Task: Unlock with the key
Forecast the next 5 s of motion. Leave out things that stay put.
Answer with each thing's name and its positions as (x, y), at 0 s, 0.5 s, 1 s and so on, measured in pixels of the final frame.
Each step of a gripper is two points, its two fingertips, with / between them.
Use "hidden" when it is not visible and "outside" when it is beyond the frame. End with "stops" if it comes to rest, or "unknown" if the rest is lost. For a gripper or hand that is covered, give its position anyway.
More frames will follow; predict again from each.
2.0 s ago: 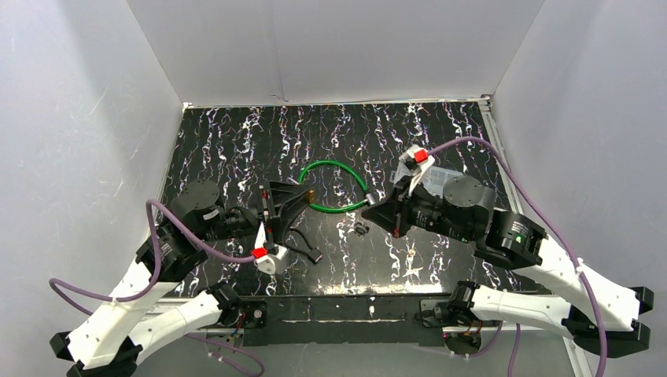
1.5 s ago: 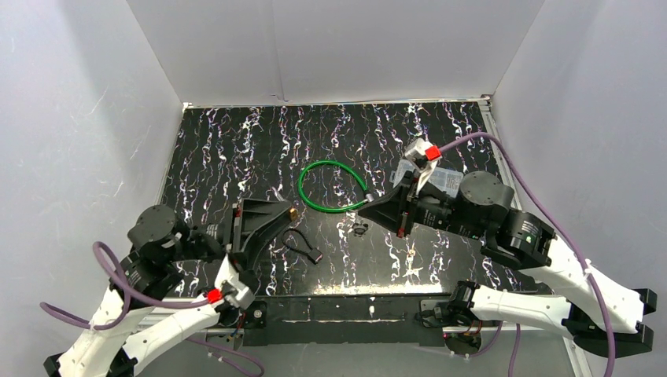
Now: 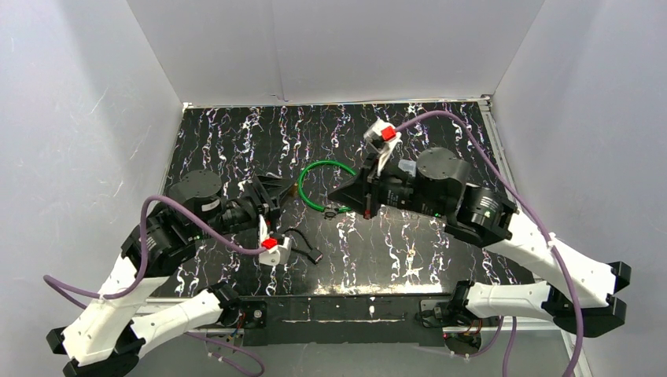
keys on a ring: (330, 207) (314, 210) (307, 206) (304, 204) (303, 204) (301, 203) (298, 201) (297, 199) (301, 202) stops
left gripper: (296, 185)/(293, 195) (292, 185)/(288, 195) (290, 185)/(287, 195) (289, 184)/(287, 194) (288, 183)/(286, 193) (288, 182)/(286, 193) (287, 182)/(285, 192) (287, 180)/(284, 191) (290, 179)/(288, 191) (288, 179)/(286, 194) (281, 172)/(285, 209)
right gripper: (328, 195)/(329, 199) (309, 195)/(310, 199) (300, 191)/(301, 195) (298, 190)/(299, 194) (296, 190)/(297, 194) (294, 189)/(295, 193) (291, 187)/(292, 191) (290, 185)/(289, 190) (293, 186)/(287, 194) (285, 184)/(283, 190) (286, 189)/(285, 195)

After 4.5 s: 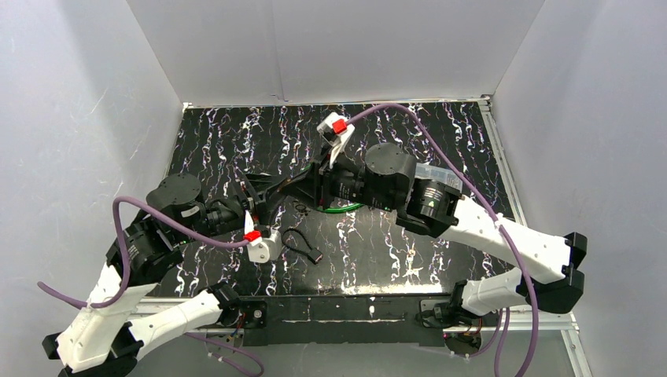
brass padlock: (281, 186) (279, 188) (294, 196) (297, 208) (292, 217) stops
keys on a ring: (299, 202) (299, 205) (315, 212) (318, 223) (315, 230) (313, 228) (314, 228) (312, 223) (310, 223) stops
left gripper: (289, 179)/(286, 193) (282, 171)/(286, 209) (268, 177)/(269, 221) (291, 203)/(291, 214) (291, 214)/(291, 220) stops
right gripper: (286, 183)/(283, 190) (285, 188)/(284, 195) (302, 197)/(300, 205) (305, 207)/(302, 215) (302, 213)/(299, 223) (326, 200)/(322, 215) (311, 209)/(309, 219) (306, 212)/(306, 218) (312, 210)/(309, 220) (326, 204)/(318, 222) (329, 201)/(319, 223)

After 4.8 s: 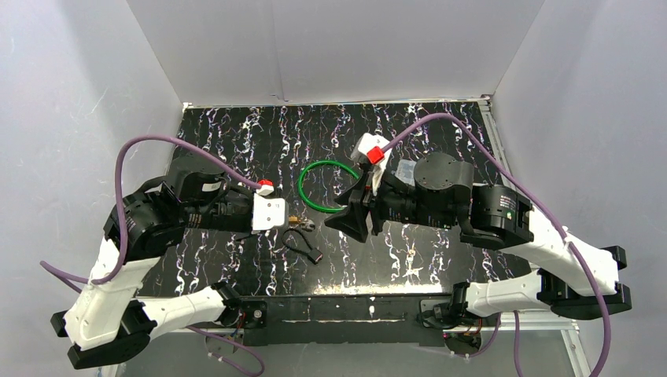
left gripper: (290, 218)/(290, 224) (290, 218)/(290, 224) (290, 218)/(290, 224) (288, 217)/(288, 223) (288, 217)/(288, 223) (287, 214)/(287, 222) (287, 212)/(287, 221) (287, 210)/(287, 221) (284, 204)/(284, 233) (287, 200)/(288, 237) (298, 206)/(298, 225)
right gripper: (336, 200)/(324, 223) (319, 203)/(310, 224) (310, 210)/(303, 230) (304, 215)/(302, 226) (306, 210)/(301, 224) (305, 212)/(302, 222) stops

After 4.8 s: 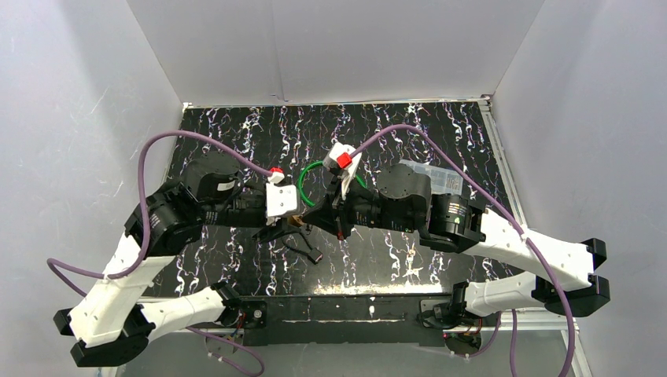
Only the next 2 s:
left gripper: (297, 207)/(297, 228) (299, 204)/(299, 220) (300, 200)/(300, 212) (302, 202)/(302, 212) (304, 210)/(304, 220)
right gripper: (302, 216)/(302, 220) (302, 206)/(302, 211) (302, 197)/(302, 202) (309, 192)/(306, 202) (323, 194)/(314, 212)

